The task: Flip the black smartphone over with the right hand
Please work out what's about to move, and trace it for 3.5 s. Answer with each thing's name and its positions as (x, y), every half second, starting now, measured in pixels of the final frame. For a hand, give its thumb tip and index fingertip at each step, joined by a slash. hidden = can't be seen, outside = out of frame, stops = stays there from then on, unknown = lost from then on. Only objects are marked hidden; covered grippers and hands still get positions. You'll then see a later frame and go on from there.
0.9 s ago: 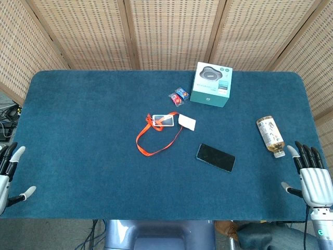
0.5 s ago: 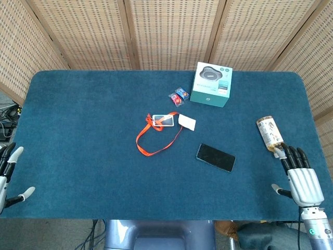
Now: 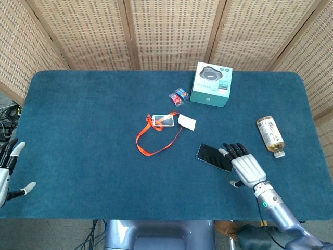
black smartphone with light blue back: (215, 158) (215, 158) (215, 158) (215, 157) (220, 151) (225, 142) (227, 136) (227, 136)
right robot hand: (231, 182)/(220, 150) (212, 173)/(200, 148) (210, 169)/(199, 145) (212, 167)/(201, 144) (218, 157)/(209, 139) (227, 146)/(220, 129) (237, 141)/(230, 117) (235, 145)/(230, 116)

